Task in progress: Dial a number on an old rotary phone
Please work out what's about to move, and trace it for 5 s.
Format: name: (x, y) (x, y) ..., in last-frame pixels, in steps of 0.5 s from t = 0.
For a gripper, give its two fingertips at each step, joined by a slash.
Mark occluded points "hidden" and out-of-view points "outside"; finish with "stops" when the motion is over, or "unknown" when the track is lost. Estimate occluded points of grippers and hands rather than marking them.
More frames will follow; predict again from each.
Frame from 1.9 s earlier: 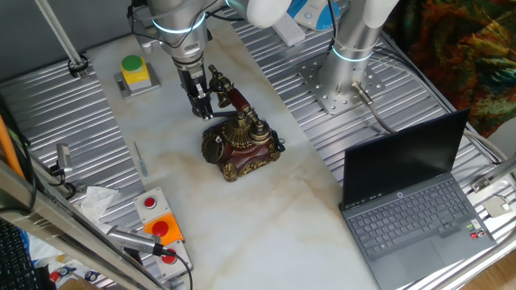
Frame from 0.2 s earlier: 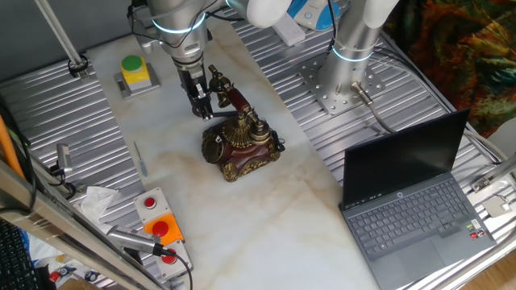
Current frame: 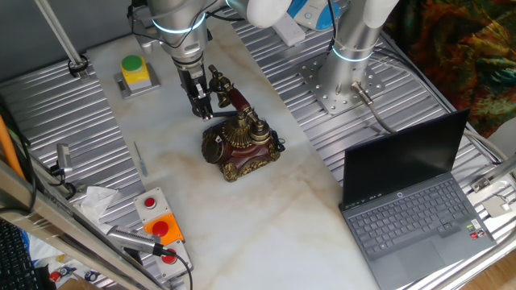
gripper: (206, 118)/(191, 91) (205, 118)/(191, 92) (202, 113)/(196, 102) (200, 108)/(198, 106) (198, 107)/(198, 107) (192, 111)/(192, 111) (183, 114)/(183, 114) (174, 116)/(174, 116) (167, 122)/(167, 122) (160, 127)/(160, 127) (154, 131)/(154, 131)

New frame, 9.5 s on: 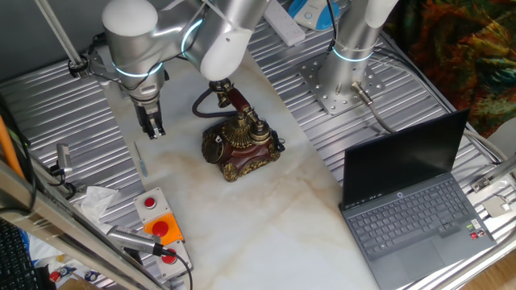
gripper: (152, 137)/(152, 137) (153, 136)/(153, 136) (150, 137)/(150, 137) (139, 146)/(139, 146) (133, 153)/(133, 153) (133, 155)/(133, 155) (135, 157)/(135, 157) stops

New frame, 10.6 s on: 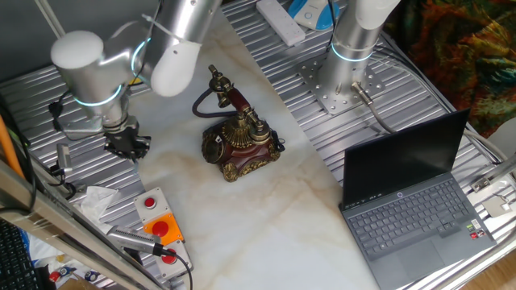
small light-blue screwdriver: (135, 160) (133, 153) (130, 143) (123, 131) (127, 118) (131, 111) (136, 116) (145, 127) (156, 134) (161, 135) (161, 135)
gripper: (138, 161)/(136, 161) (135, 154)/(133, 154) (129, 142)/(127, 141) (124, 128)/(123, 127) (126, 116)/(125, 115) (129, 112)/(128, 110) (134, 118)/(132, 116) (142, 129)/(141, 127) (152, 135)/(151, 133) (158, 137)/(157, 135) (158, 136)/(157, 134)

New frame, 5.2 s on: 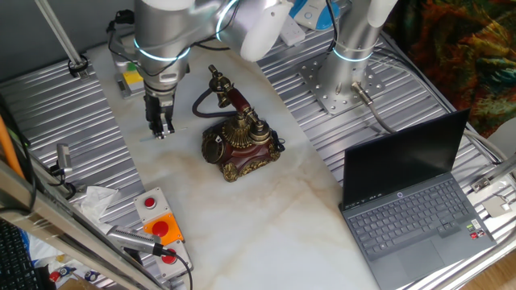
small light-blue screwdriver: (161, 135) (161, 135) (161, 135) (161, 135) (163, 134) (168, 132) (174, 129) (182, 127) (189, 125) (192, 128) (192, 135)
gripper: (158, 137)/(157, 135) (158, 136)/(157, 134) (158, 136)/(157, 134) (158, 137)/(157, 135) (158, 137)/(157, 134) (164, 133)/(163, 131) (167, 130)/(167, 128) (176, 124)/(176, 121) (187, 123)/(187, 120) (188, 125)/(188, 122) (186, 138)/(186, 136)

